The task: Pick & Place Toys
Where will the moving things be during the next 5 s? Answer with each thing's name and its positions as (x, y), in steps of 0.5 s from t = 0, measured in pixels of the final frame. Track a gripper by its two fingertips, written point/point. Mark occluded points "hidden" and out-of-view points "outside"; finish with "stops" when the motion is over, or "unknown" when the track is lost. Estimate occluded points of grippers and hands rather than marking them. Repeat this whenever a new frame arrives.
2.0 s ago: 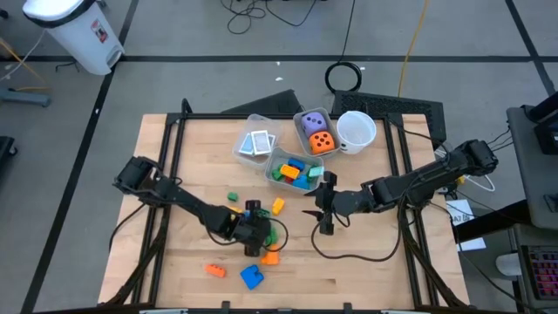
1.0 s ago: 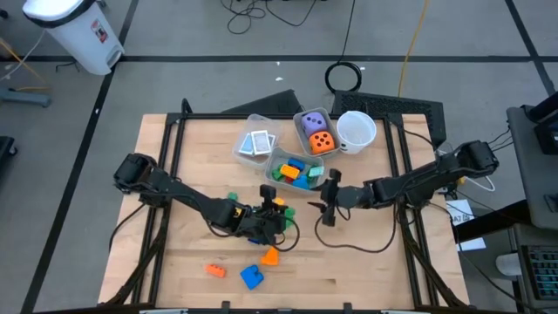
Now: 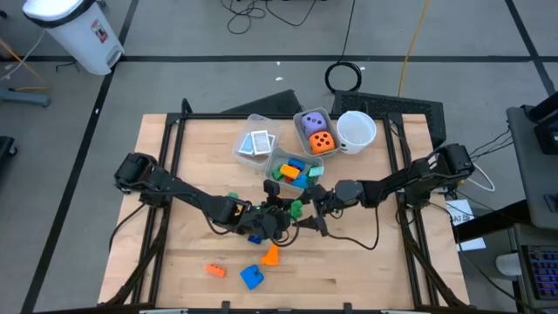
large green toy block: (296, 209) (296, 210) (296, 204) (300, 187) (305, 179) (307, 182) stops
robot's left gripper: (295, 200)/(295, 200) (295, 200)/(295, 202) (285, 191)/(288, 206) (274, 180)/(279, 196) (274, 180)/(279, 194) (275, 197)/(279, 211) (277, 200)/(284, 213) (279, 200)/(285, 213) (274, 201)/(280, 215) (269, 207)/(278, 218) (273, 209)/(278, 220)
robot's right gripper: (292, 224)/(288, 207) (291, 218)/(289, 212) (291, 210)/(290, 204) (295, 180)/(297, 175) (297, 183)/(300, 171) (299, 194)/(302, 177) stops

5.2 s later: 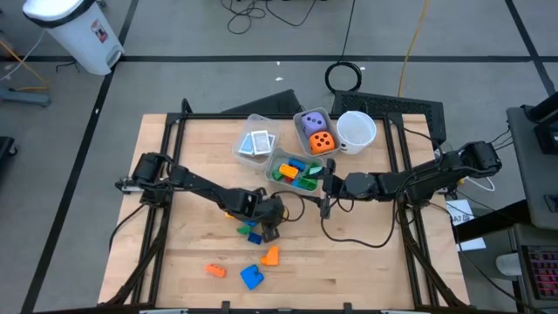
yellow toy brick: (282, 212) (285, 206) (288, 207) (291, 209) (295, 201) (301, 184) (307, 169) (303, 169) stops
robot's left gripper: (275, 213)/(277, 220) (279, 204)/(281, 210) (285, 206)/(286, 212) (288, 208)/(289, 214) (286, 204)/(287, 214) (267, 186)/(271, 197) (263, 184)/(268, 194) (241, 187)/(247, 195) (232, 193)/(241, 199) (229, 190)/(242, 198) (230, 187)/(242, 195)
robot's right gripper: (300, 194)/(302, 178) (301, 204)/(302, 187) (292, 215)/(292, 196) (292, 212)/(291, 197) (293, 208)/(292, 203) (303, 179)/(305, 173) (303, 173)/(308, 164) (301, 182)/(308, 166) stops

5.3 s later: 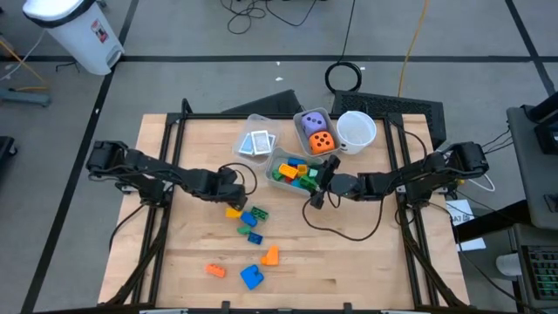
small green toy cube: hidden hidden hidden hidden hidden (282, 195) (292, 198) (295, 197) (293, 194) (291, 193) (294, 198)
robot's left gripper: (223, 188)/(235, 195) (227, 190)/(238, 198) (226, 190)/(239, 194) (230, 191)/(235, 193) (250, 190)/(254, 193) (288, 193)/(290, 198) (296, 199)/(297, 203) (299, 199)/(300, 204) (299, 198)/(300, 203) (293, 191)/(294, 197) (293, 199)/(294, 211)
robot's right gripper: (300, 183)/(307, 168) (300, 183)/(307, 167) (300, 183)/(307, 167) (300, 183)/(307, 167) (297, 182)/(305, 166) (296, 208)/(296, 190) (292, 207)/(294, 191) (291, 205)/(294, 193) (291, 202)/(293, 196) stops

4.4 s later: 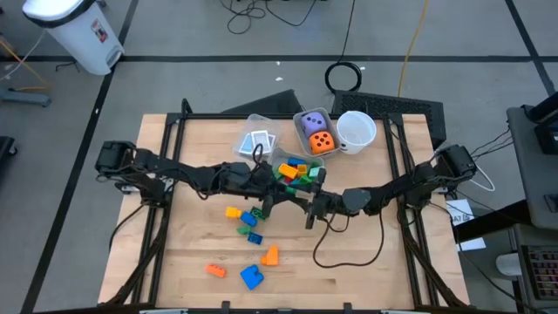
small green toy cube: (290, 191) (294, 201) (296, 188) (296, 180) (294, 166) (293, 161) stops
yellow stepped toy block: (234, 212) (234, 212) (234, 212) (234, 212) (234, 212) (234, 212) (234, 212) (234, 212) (234, 213) (246, 212) (264, 209)
robot's left gripper: (293, 190)/(294, 195) (294, 201)/(294, 211) (289, 183)/(293, 198) (277, 174)/(283, 191) (263, 163)/(273, 177) (266, 179)/(273, 194) (235, 203)/(239, 220) (230, 201)/(233, 219) (234, 206)/(235, 221) (240, 209)/(241, 216) (273, 202)/(274, 210)
robot's right gripper: (291, 199)/(292, 193) (291, 200)/(292, 194) (293, 189)/(294, 183) (292, 181)/(294, 176) (288, 171)/(291, 165) (290, 177)/(297, 160) (294, 189)/(298, 170) (294, 189)/(298, 170) (294, 189)/(298, 170) (294, 189)/(298, 170) (294, 200)/(295, 180)

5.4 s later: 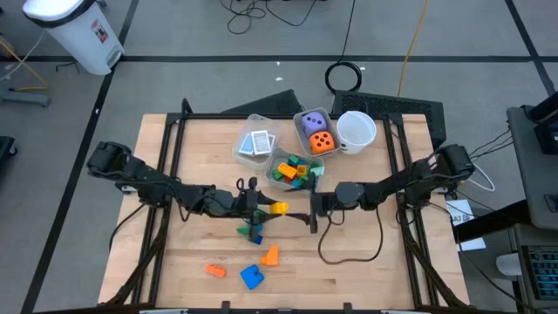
yellow stepped toy block: (279, 208) (281, 203) (281, 199) (281, 201) (281, 198) (284, 179) (284, 172) (282, 173) (280, 170) stops
long yellow toy brick: (287, 170) (287, 170) (287, 170) (287, 170) (287, 170) (287, 170) (282, 177) (278, 180) (277, 177) stops
robot's left gripper: (282, 204)/(282, 214) (284, 199)/(285, 208) (284, 198)/(285, 207) (284, 199)/(285, 207) (279, 192)/(280, 208) (271, 191)/(272, 208) (272, 191)/(273, 207) (269, 195)/(270, 209) (254, 220)/(254, 235) (242, 223)/(245, 237) (245, 228)/(245, 233)
robot's right gripper: (284, 212)/(284, 192) (276, 212)/(280, 196) (276, 205)/(282, 189) (277, 206)/(283, 192) (278, 204)/(284, 189) (277, 184)/(283, 169) (281, 175)/(290, 159) (282, 185)/(289, 166) (291, 193)/(297, 171) stops

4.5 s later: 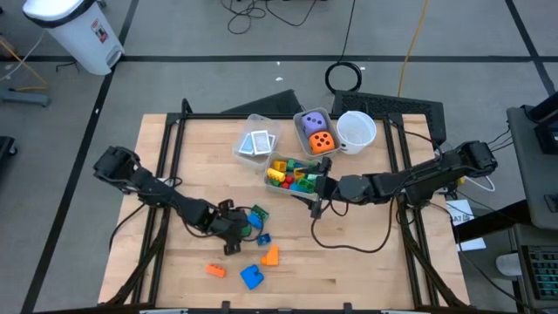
green sloped toy block: (245, 230) (246, 230) (270, 219) (272, 215) (271, 214) (280, 202) (290, 188) (294, 182) stops
robot's left gripper: (242, 223)/(245, 237) (245, 228)/(245, 233) (270, 218)/(270, 224) (272, 213)/(273, 218) (272, 212)/(272, 219) (272, 209)/(273, 221) (271, 207)/(273, 222) (272, 207)/(273, 222) (267, 214)/(267, 229) (261, 220)/(261, 234) (266, 217)/(265, 231)
robot's right gripper: (292, 193)/(297, 172) (292, 193)/(297, 172) (285, 213)/(285, 192) (274, 222)/(272, 202) (273, 216)/(272, 206) (276, 210)/(276, 206) (295, 185)/(295, 181) (297, 180)/(299, 173) (294, 185)/(298, 170) stops

